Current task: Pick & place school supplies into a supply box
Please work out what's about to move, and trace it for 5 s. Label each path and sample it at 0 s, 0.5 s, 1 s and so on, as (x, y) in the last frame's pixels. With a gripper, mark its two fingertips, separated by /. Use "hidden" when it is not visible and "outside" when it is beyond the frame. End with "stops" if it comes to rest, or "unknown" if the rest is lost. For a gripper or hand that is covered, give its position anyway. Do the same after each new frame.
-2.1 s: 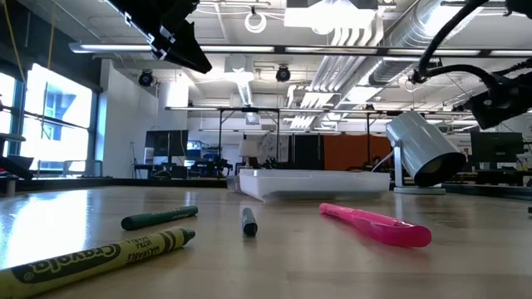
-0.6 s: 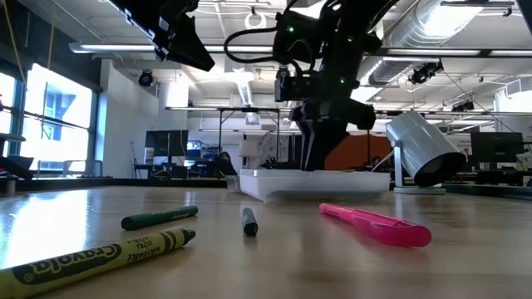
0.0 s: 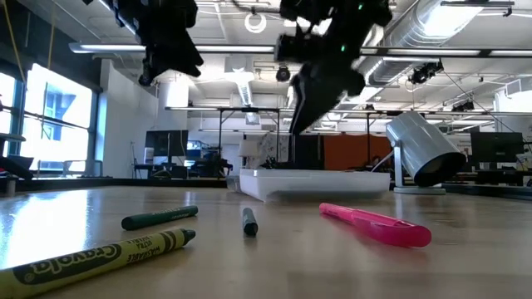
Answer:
dark green crayon: (160, 218) (160, 218) (160, 218) (160, 218) (160, 218) (160, 218) (159, 218) (158, 217) (154, 215) (157, 209) (221, 184)
robot's left gripper: (201, 76)/(204, 64) (146, 122)/(146, 104) (173, 163)/(173, 153) (169, 186)/(167, 172) (173, 177)/(177, 163) (188, 192)/(197, 185) (179, 201)/(189, 198) (180, 218)/(191, 215) (164, 230)/(170, 233) (182, 221)/(185, 222) (240, 182)/(243, 182)
robot's right gripper: (293, 137)/(291, 136) (308, 59)/(305, 61) (304, 46)/(302, 50) (302, 45)/(299, 48) (277, 24)/(276, 26) (281, 31)/(280, 32) (292, 45)/(291, 45) (298, 51)/(296, 51) (300, 49)/(297, 50) (308, 55)/(305, 57) (371, 64)/(368, 66)

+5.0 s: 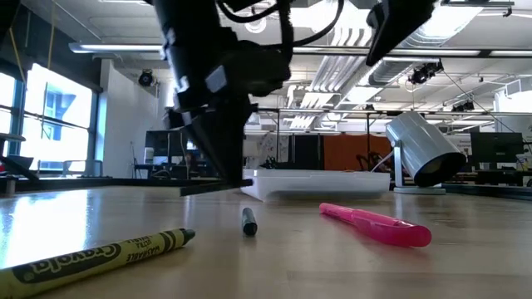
dark green crayon: (217, 187) (282, 142) hidden hidden hidden hidden hidden hidden hidden hidden hidden
yellow-green Crayola crayon: (93, 262) (93, 262) (93, 262) (93, 262) (93, 262) (93, 262) (93, 262) (93, 262) (93, 262) (83, 265) (64, 259)
robot's left gripper: (236, 185)/(238, 185) (296, 134)/(299, 133) (295, 180)/(298, 179) (294, 179)/(300, 180) (253, 119)/(263, 108) (189, 109)/(205, 97) (177, 164)/(206, 147) (177, 165)/(204, 147) (151, 220)/(175, 218) (136, 239)/(163, 237) (118, 240)/(138, 245)
robot's right gripper: (369, 63)/(366, 66) (381, 59)/(379, 59) (383, 63)/(381, 62) (382, 61)/(380, 61) (381, 61)/(379, 61) (381, 60)/(379, 60) (380, 60)/(378, 60) (379, 59)/(377, 59) (376, 56)/(374, 56) (370, 51)/(369, 51) (370, 51)/(369, 51)

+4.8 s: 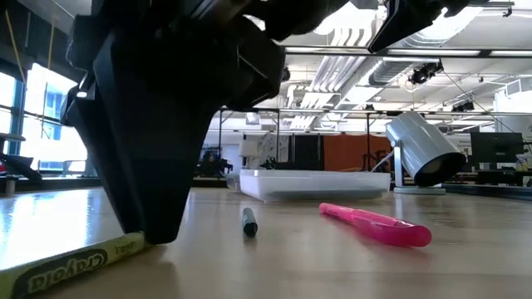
yellow-green Crayola crayon: (75, 266) (43, 247) hidden hidden hidden hidden hidden hidden hidden hidden (7, 213)
robot's left gripper: (139, 241)/(164, 243) (120, 237)/(128, 240) (167, 223)/(174, 226) (22, 152)/(16, 161) outside outside outside outside outside outside outside
robot's right gripper: (370, 51)/(369, 51) (370, 51)/(369, 51) (376, 49)/(373, 51) (378, 46)/(375, 48) (378, 46)/(374, 48) (360, 27)/(356, 28) (358, 22)/(353, 23) stops

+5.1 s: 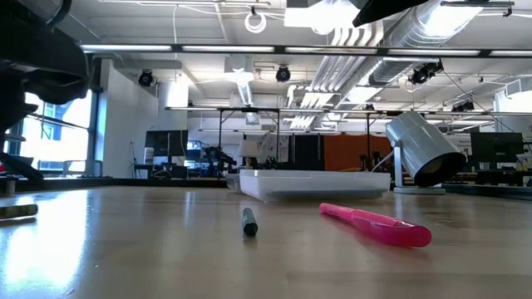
yellow-green Crayola crayon: (7, 213) (112, 187) (217, 162) (280, 146) hidden hidden hidden hidden hidden hidden hidden
dark teal crayon: (249, 222) (249, 222) (249, 222) (249, 222) (249, 222) (239, 220) (223, 218) (141, 222) (93, 226) (81, 228) (96, 226)
robot's left gripper: outside (143, 207)/(148, 207) (258, 149)/(262, 148) (288, 169)/(294, 168) (287, 152)/(301, 143) (238, 140)/(262, 124) (236, 204)/(271, 195) (233, 219)/(265, 214) (168, 141)/(169, 125) (84, 156)/(21, 153) (145, 179)/(92, 189)

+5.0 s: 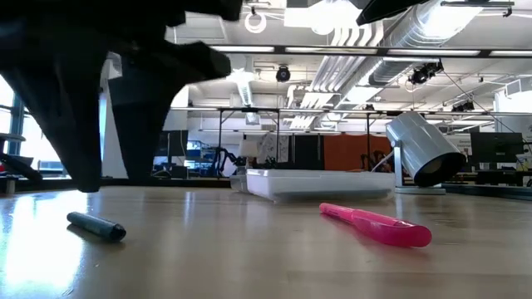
dark teal crayon: (96, 226) (101, 219) (102, 219) (80, 221) (230, 175) (288, 145) hidden hidden hidden hidden hidden
robot's left gripper: (145, 179)/(92, 189) (144, 224)/(95, 239) (143, 245)/(103, 269) (129, 279)/(126, 282) (253, 178)/(251, 179) (305, 148)/(306, 150) (297, 169)/(302, 173) (243, 105)/(249, 104) (226, 5)/(233, 3) (138, 60)/(145, 63) (199, 87)/(203, 86)
robot's right gripper: (362, 18)/(357, 21) (363, 19)/(358, 22) (363, 19)/(358, 22) (362, 18)/(357, 22) (363, 20)/(358, 23) (393, 53)/(387, 55) (390, 55)/(386, 57) (380, 44)/(375, 47) (370, 24)/(367, 32) (340, 31)/(339, 39) (344, 50)/(345, 53)

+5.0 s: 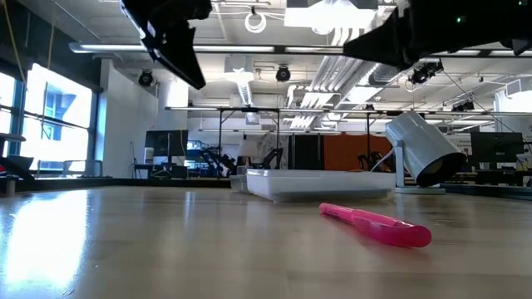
pink highlighter: (375, 225) (375, 225) (374, 225) (363, 208) (340, 162) (318, 134) (302, 169) hidden hidden hidden hidden
robot's left gripper: (199, 87)/(203, 86) (216, 89)/(221, 86) (216, 89)/(221, 86) (216, 89)/(221, 86) (216, 90)/(221, 85) (217, 89)/(222, 84) (217, 89)/(222, 84) (211, 93)/(216, 89) (220, 88)/(229, 86) (227, 149)/(229, 149) (249, 174)/(249, 174)
robot's right gripper: (344, 50)/(345, 53) (358, 36)/(346, 42) (396, 183)/(368, 180) (376, 227)/(351, 220) (369, 239)/(366, 238) (307, 118)/(306, 118) (305, 175)/(303, 173) (298, 144)/(293, 138) (329, 132)/(329, 131) (354, 158)/(354, 158) (357, 199)/(357, 199)

